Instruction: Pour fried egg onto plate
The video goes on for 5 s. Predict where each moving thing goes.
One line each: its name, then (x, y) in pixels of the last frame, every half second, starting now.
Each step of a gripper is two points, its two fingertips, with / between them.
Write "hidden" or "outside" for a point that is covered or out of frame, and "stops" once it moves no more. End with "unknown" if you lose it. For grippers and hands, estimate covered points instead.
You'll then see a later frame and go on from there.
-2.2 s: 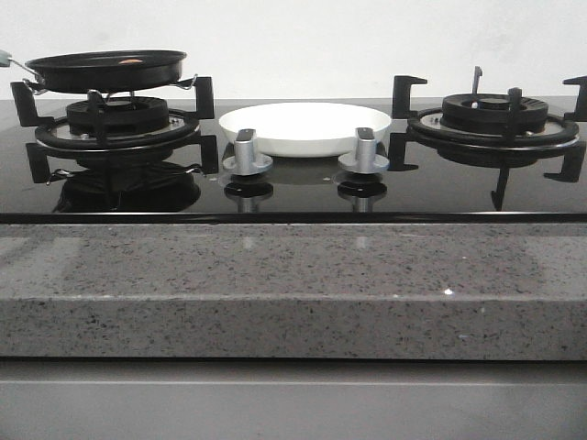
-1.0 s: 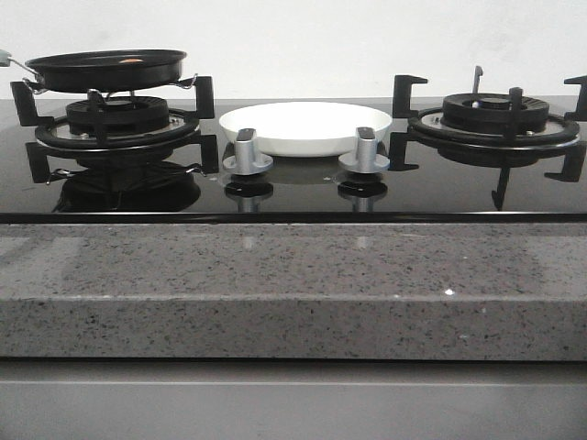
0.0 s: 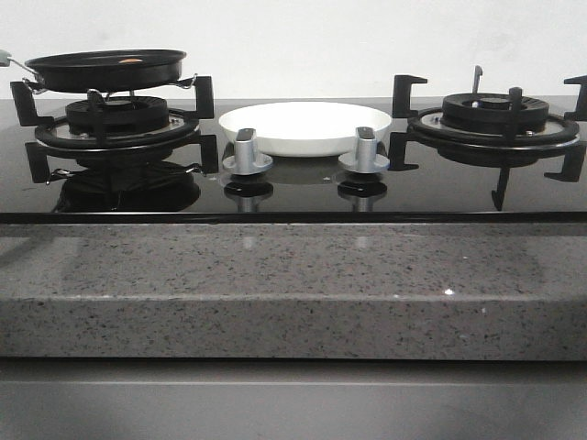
white plate: (305, 128) (305, 128) (305, 128) (305, 128) (305, 128) (305, 128) (305, 128) (305, 128) (300, 126) (294, 121) (300, 121)
robot's right gripper: outside outside outside outside outside (433, 17)/(474, 19) (403, 80)/(436, 87) (378, 111)/(407, 123) (382, 119)/(392, 123) (379, 101)/(381, 102) (431, 15)/(434, 16)

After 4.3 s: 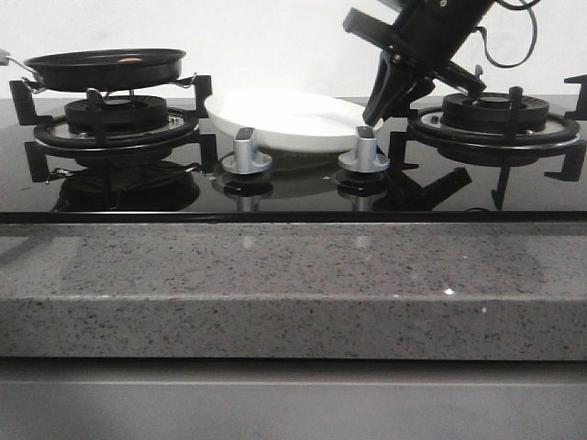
white plate: (292, 121) (298, 121) (304, 121) (308, 122) (306, 126) stops
robot's right gripper: (379, 116)/(381, 117) (406, 35)/(408, 36) (438, 44)/(441, 44) (417, 95)/(420, 95) stops

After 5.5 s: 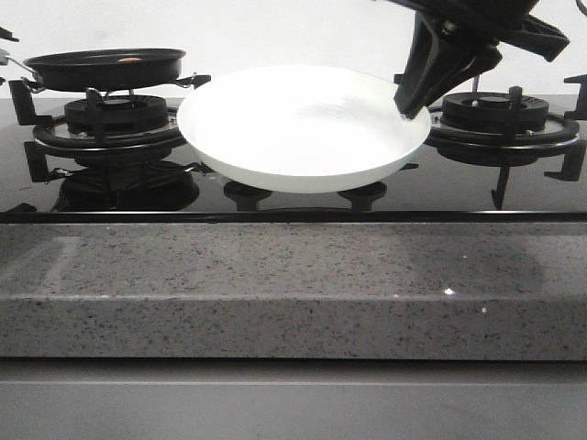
black frying pan: (105, 71) (105, 70) (114, 44) (135, 5) (196, 1) (260, 5) (268, 5) hidden (100, 27) (101, 49) (102, 70)
fried egg: (127, 64) (127, 64) (137, 38) hidden hidden (255, 3) (281, 135) stops

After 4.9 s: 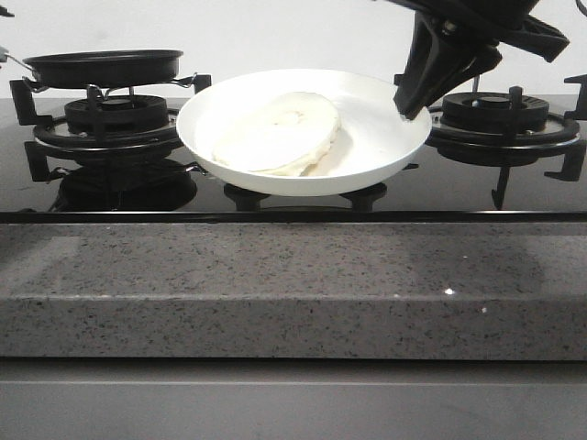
white plate: (304, 133) (304, 133) (304, 133) (304, 133) (304, 133) (304, 133) (286, 72) (260, 40) (295, 125) (293, 131) (293, 131)
fried egg: (277, 135) (277, 135) (277, 135) (277, 135) (277, 135) (277, 135) (261, 74) (235, 39) (275, 122) stops
robot's right gripper: (415, 99)/(417, 99) (415, 99)/(417, 99) (415, 99)/(417, 99) (415, 99)/(417, 99) (415, 99)/(417, 99) (415, 99)/(417, 99) (407, 71)/(409, 72) (363, 29)/(365, 30) (385, 104)/(391, 106) (394, 25)/(420, 35) outside

